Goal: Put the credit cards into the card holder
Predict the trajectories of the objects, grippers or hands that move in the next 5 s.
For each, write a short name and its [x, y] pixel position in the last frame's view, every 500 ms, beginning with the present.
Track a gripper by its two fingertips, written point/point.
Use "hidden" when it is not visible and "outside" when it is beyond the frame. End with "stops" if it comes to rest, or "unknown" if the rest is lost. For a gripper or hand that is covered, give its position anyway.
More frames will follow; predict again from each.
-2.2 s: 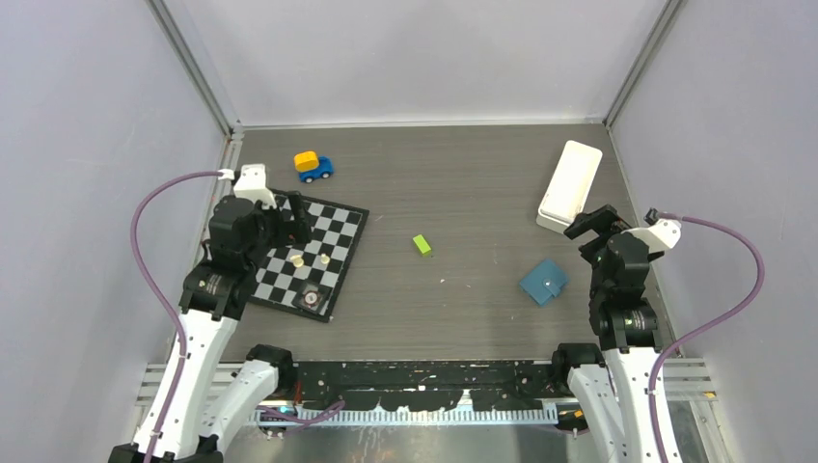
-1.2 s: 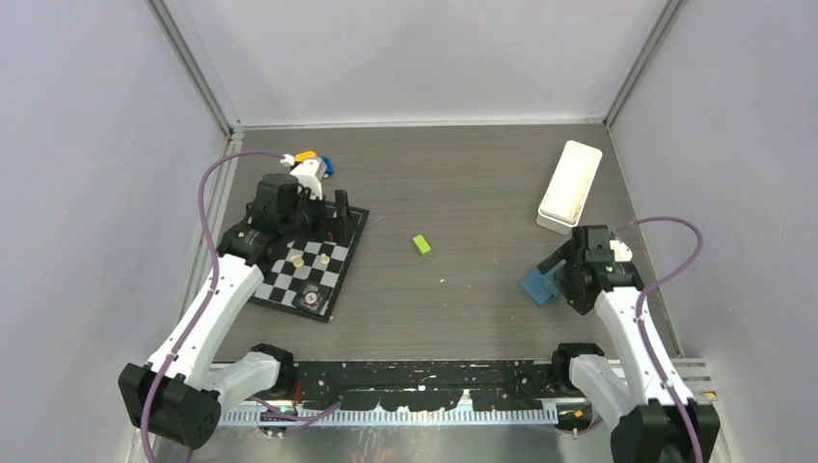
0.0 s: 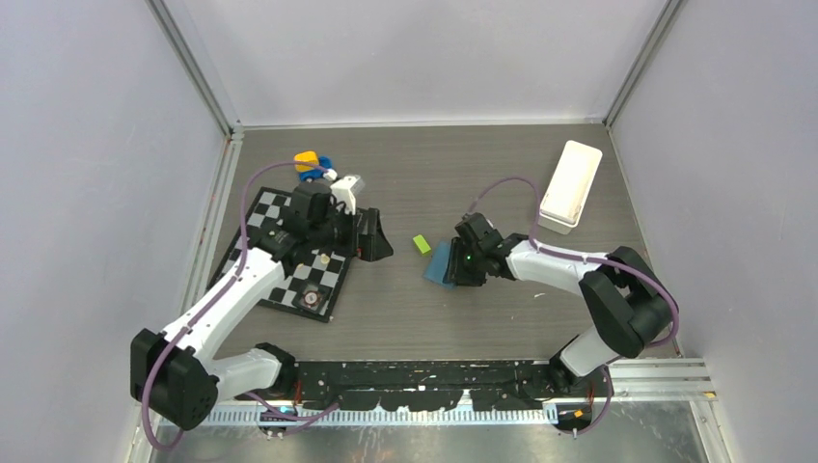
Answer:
blue card holder: [446, 266] [445, 266] [444, 266] [441, 266] [438, 268] [436, 270] [433, 270] [430, 275] [429, 279] [429, 282] [427, 289]
robot's left gripper: [363, 244]/[393, 250] [393, 270]/[418, 268] [408, 274]/[429, 273] [420, 267]/[434, 267] [424, 267]/[425, 267] [420, 266]/[421, 266] [420, 266]/[421, 266] [419, 267]/[420, 268] [420, 270]/[421, 270] [421, 273]/[422, 273] [412, 277]/[413, 277]
robot's right gripper: [446, 279]/[458, 281] [445, 264]/[461, 262] [447, 265]/[462, 262] [446, 268]/[456, 266] [446, 269]/[451, 269] [441, 278]/[444, 278] [440, 279]/[441, 279] [431, 287]/[432, 286] [428, 288]/[428, 288] [420, 293]/[421, 293] [427, 285]/[445, 280]

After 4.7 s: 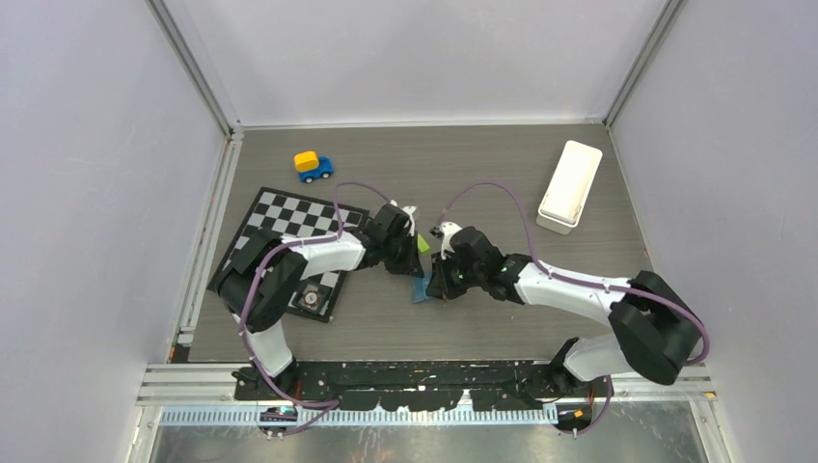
robot's left gripper: [420, 273]/[421, 273] [406, 285]/[411, 284] [399, 281]/[417, 284] [412, 286]/[427, 292] [413, 285]/[432, 294] [408, 287]/[432, 301] [398, 289]/[419, 302] [398, 288]/[417, 300] [399, 287]/[414, 295] [400, 284]/[409, 288] [405, 283]/[406, 284]
robot's right gripper: [426, 293]/[427, 292] [433, 283]/[454, 281] [435, 291]/[455, 296] [436, 291]/[446, 294] [437, 287]/[440, 287] [433, 282]/[433, 282] [430, 277]/[430, 277] [430, 276]/[430, 276] [428, 277]/[428, 277] stops

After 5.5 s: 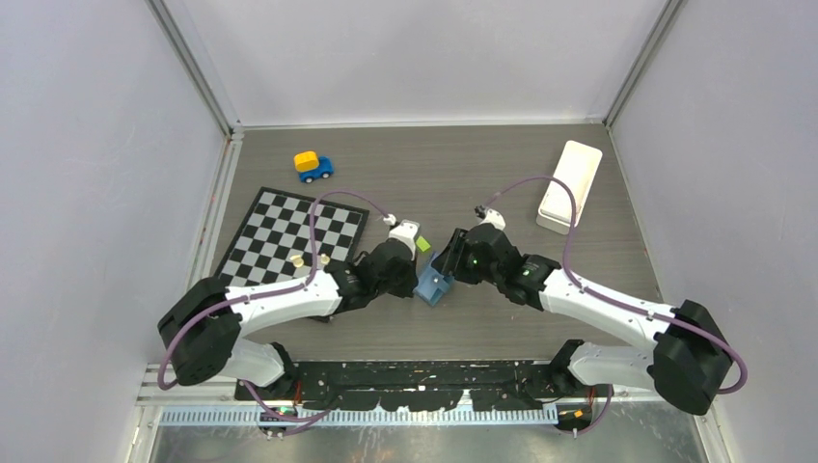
blue card holder: [433, 279] [425, 271] [420, 269] [414, 268] [409, 270] [409, 270] [410, 270] [410, 270] [412, 270] [416, 269] [417, 264]
robot's left gripper: [415, 279]/[416, 280] [407, 275]/[408, 275] [406, 274]/[407, 274] [390, 265]/[391, 265] [373, 267]/[374, 267] [374, 275]/[378, 274] [367, 261]/[390, 260] [371, 267]/[397, 267] [385, 264]/[399, 263] [398, 266]/[401, 265] [396, 250]/[397, 250]
robot's right gripper: [433, 264]/[447, 268] [428, 278]/[451, 280] [427, 271]/[447, 272] [444, 272]/[444, 273] [451, 278]/[451, 278] [451, 276]/[455, 277] [439, 272]/[461, 273] [434, 273]/[453, 274] [441, 275]/[454, 277] [442, 275]/[458, 277] [463, 241]/[494, 246]

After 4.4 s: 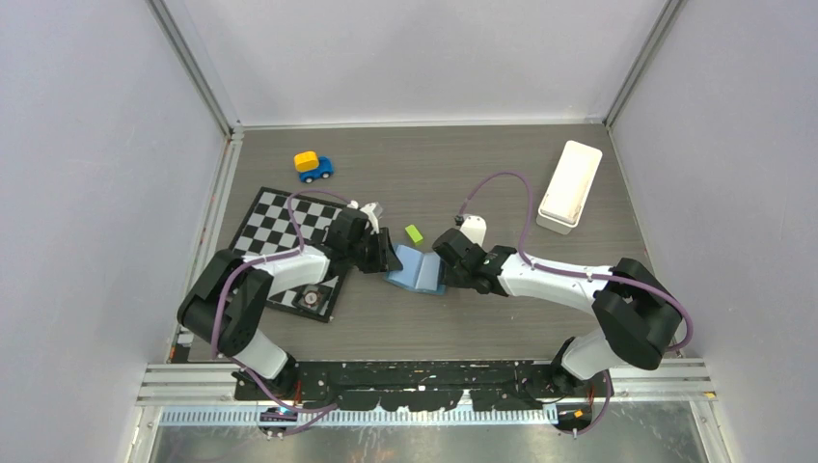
white rectangular tray: [569, 187] [569, 187] [569, 187] [569, 187] [559, 186] [549, 184] [545, 185] [541, 185] stops
robot's left gripper: [393, 266]/[402, 265] [396, 258]/[397, 258] [392, 244]/[394, 244] [389, 248]/[391, 249] [388, 250]/[390, 251] stops
robot's right gripper: [442, 275]/[456, 276] [454, 254]/[482, 259] [526, 201]/[558, 214] [567, 203]/[591, 219] [558, 210]/[573, 221] [523, 206]/[537, 214] [506, 205]/[532, 212] [490, 193]/[518, 191] [487, 205]/[512, 199] [482, 210]/[505, 203] [483, 209]/[503, 203]

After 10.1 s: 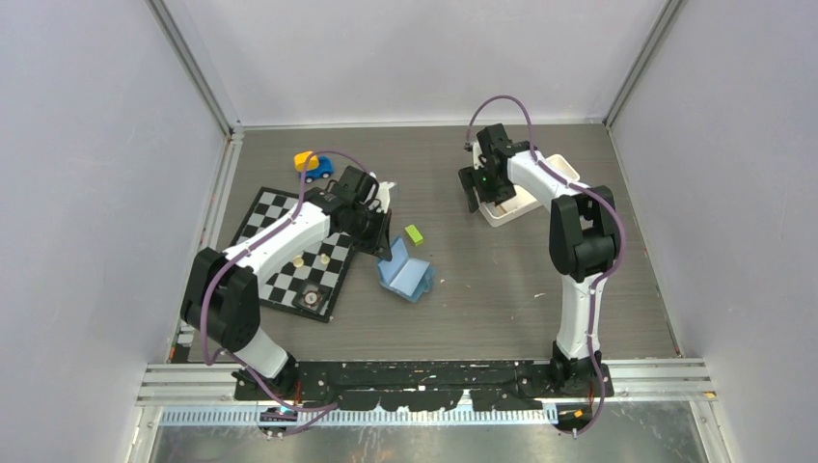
robot's left gripper: [389, 257]/[390, 257] [389, 257]/[390, 258] [389, 257]/[390, 258] [389, 257]/[390, 258] [389, 258]/[390, 258] [373, 243]/[394, 248] [430, 196]/[452, 192] [455, 214]/[473, 208] [459, 211]/[477, 205] [471, 200]/[484, 195] [472, 204]/[478, 203]
robot's right gripper: [470, 211]/[493, 204] [469, 211]/[485, 206] [469, 211]/[481, 207] [470, 209]/[478, 206] [470, 209]/[473, 208] [479, 194]/[496, 191] [516, 177]/[541, 181] [513, 182]/[536, 187] [499, 185]/[522, 188] [494, 187]/[517, 189] [496, 192]/[519, 195]

